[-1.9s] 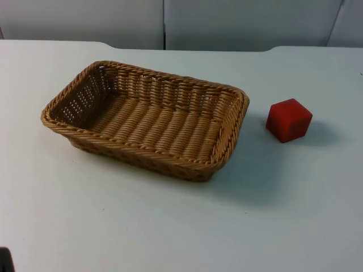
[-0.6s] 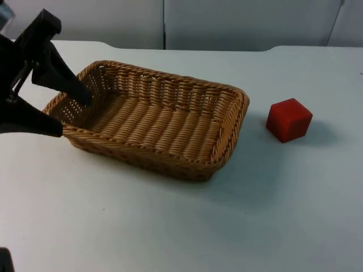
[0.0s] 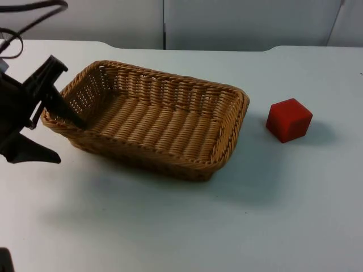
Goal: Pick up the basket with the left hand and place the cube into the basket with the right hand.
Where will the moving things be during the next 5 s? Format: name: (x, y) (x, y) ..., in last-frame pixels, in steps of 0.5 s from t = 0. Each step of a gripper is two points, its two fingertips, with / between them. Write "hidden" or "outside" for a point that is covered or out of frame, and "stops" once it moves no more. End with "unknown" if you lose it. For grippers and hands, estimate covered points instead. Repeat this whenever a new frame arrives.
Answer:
brown wicker basket: (149, 120) (149, 120) (151, 120) (164, 111) (163, 74) (163, 86) (158, 93) (151, 76) (150, 72) stops
robot's left gripper: (60, 157)/(83, 130) (75, 161)/(94, 133) (99, 147)/(117, 121) (100, 134)/(104, 128) (93, 87)/(97, 80) (95, 87)/(100, 81) (82, 98)/(88, 93) (72, 74)/(78, 68) stops

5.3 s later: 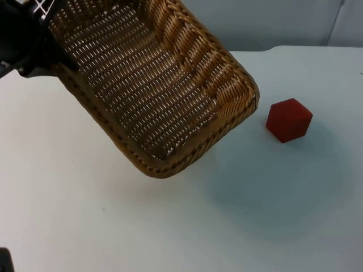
red cube: (289, 120) (289, 120) (289, 120) (289, 120) (289, 120) (289, 120) (306, 92) (258, 98) (209, 105) (170, 110) (168, 112)
robot's right gripper: outside outside (348, 68)/outside (319, 128)/(362, 104) (283, 102)/(326, 83) (267, 124)/(307, 108) (292, 99)/(316, 95) outside (164, 72)/(188, 60) (156, 119)/(178, 104) (152, 113)/(175, 99)

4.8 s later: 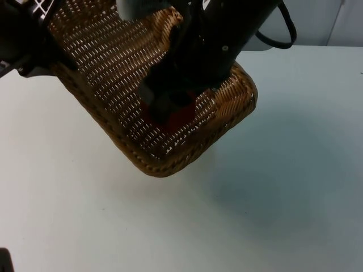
brown wicker basket: (148, 70) (147, 71) (146, 73) (146, 73) (145, 72) (142, 85) (144, 103) (150, 121) (155, 131) (155, 141) (155, 141)
red cube: (168, 108) (167, 118) (159, 131) (159, 131) (158, 130) (149, 144) (143, 166) (143, 188) (151, 190) (161, 170) (161, 170)
robot's left gripper: (70, 72)/(76, 66) (70, 72)/(76, 66) (70, 72)/(75, 66) (69, 72)/(75, 66) (69, 71)/(75, 66) (68, 70)/(73, 65) (71, 75)/(78, 72) (85, 100)/(91, 97) (89, 110)/(100, 104) (80, 99)/(106, 92) (58, 63)/(79, 62)
robot's right gripper: (153, 115)/(176, 101) (148, 110)/(175, 94) (146, 89)/(167, 77) outside outside stops

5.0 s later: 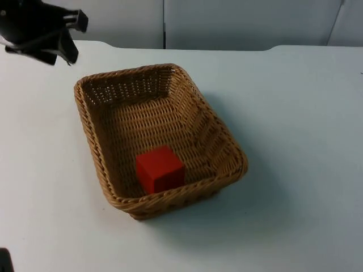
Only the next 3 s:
robot's left gripper: (58, 63)/(79, 62) outside outside stops

